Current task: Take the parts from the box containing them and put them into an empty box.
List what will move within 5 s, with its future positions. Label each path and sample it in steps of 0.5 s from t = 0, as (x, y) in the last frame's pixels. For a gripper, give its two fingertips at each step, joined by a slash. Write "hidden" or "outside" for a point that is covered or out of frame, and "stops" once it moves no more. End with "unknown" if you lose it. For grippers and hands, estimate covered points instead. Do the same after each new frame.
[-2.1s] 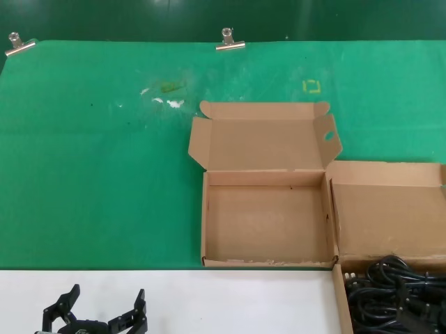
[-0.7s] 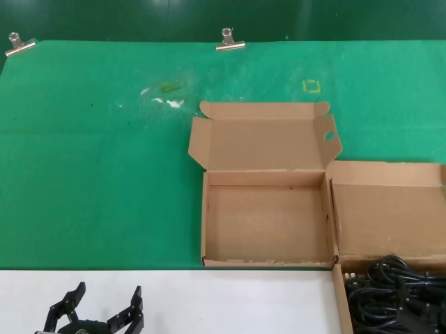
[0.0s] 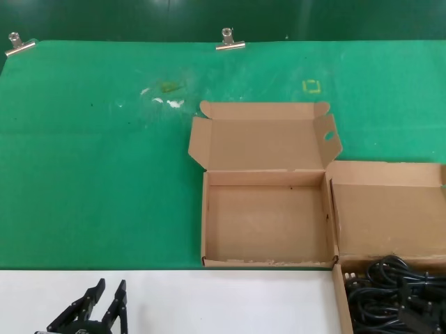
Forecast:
right gripper: (401, 277)/(445, 261) (387, 271)/(445, 249) (390, 321)/(429, 246) (398, 321)/(424, 245) (406, 321)/(419, 245) (397, 308)/(409, 255) (401, 293)/(408, 267) (402, 285)/(406, 272) (400, 280)/(405, 271) (391, 284)/(399, 264) (385, 301)/(393, 253)

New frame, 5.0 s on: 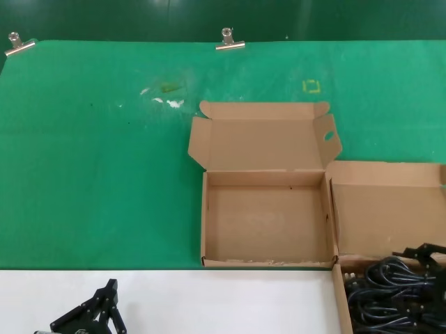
coiled black power cord: (410, 278) (410, 278) (410, 278) (410, 278) (410, 278) (409, 275) (401, 254) (342, 210) (277, 198) (258, 212) (251, 214)
right gripper: (385, 301)/(393, 253) (380, 310)/(393, 243) (380, 310)/(392, 241) (378, 301)/(386, 246) (377, 285)/(381, 256) (377, 271)/(379, 258) (372, 247)/(375, 234) (314, 202)/(317, 189) (248, 196)/(251, 183) (244, 213)/(249, 184) (268, 212)/(282, 153)

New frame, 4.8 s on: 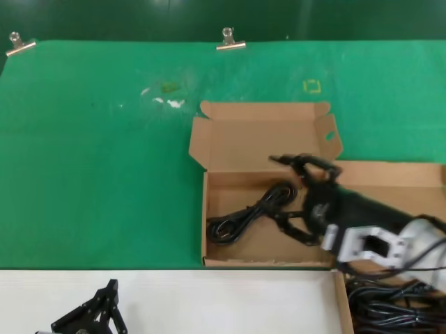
left gripper: (111, 280)/(116, 280) (109, 279)/(117, 280) (99, 279)/(127, 281) (83, 282)/(138, 287) (75, 286)/(143, 291) (69, 289)/(145, 295) stops
right gripper: (263, 211)/(269, 158) (274, 215)/(300, 146) (284, 221)/(329, 151) (300, 227)/(359, 167) (326, 239)/(395, 196) (355, 253)/(432, 227) (384, 271)/(445, 253) (390, 275)/(445, 257) stops

